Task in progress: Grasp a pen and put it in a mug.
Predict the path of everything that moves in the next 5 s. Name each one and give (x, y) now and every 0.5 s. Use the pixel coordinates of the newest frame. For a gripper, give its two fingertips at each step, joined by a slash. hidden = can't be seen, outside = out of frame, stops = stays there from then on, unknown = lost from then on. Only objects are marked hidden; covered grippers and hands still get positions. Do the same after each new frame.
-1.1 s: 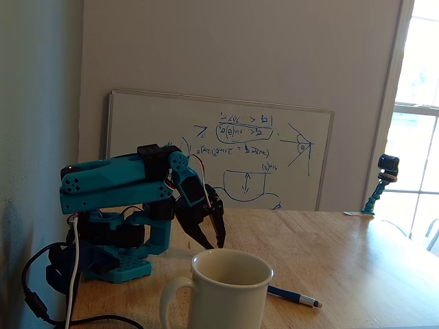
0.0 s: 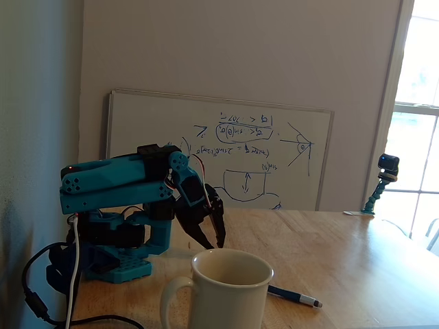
blue and silver pen: (274, 291) (274, 291) (274, 291) (274, 291) (274, 291) (274, 291) (279, 285) (284, 277) (283, 249) (279, 215) (270, 182)
black robot gripper: (213, 250)/(221, 248) (219, 249)/(226, 246) (233, 245)/(238, 241) (249, 253)/(251, 249) (252, 271)/(253, 264) (255, 285)/(260, 274) (257, 282)/(262, 273) (259, 275)/(264, 271) (265, 245)/(270, 240) (272, 210)/(278, 203) (271, 173)/(279, 166)

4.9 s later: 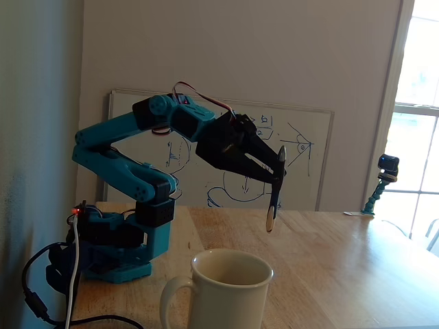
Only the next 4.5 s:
blue and silver pen: (276, 188) (247, 157) (236, 199) (230, 260) (226, 297) (224, 301) (223, 304) stops
black robot gripper: (277, 182)/(285, 173) (246, 138)/(255, 135) (245, 140)/(258, 137) (250, 154)/(269, 149) (252, 172)/(271, 167) (246, 197)/(261, 191) (240, 222)/(251, 216) (232, 240)/(242, 234) (221, 247)/(233, 243) (211, 252)/(226, 249)

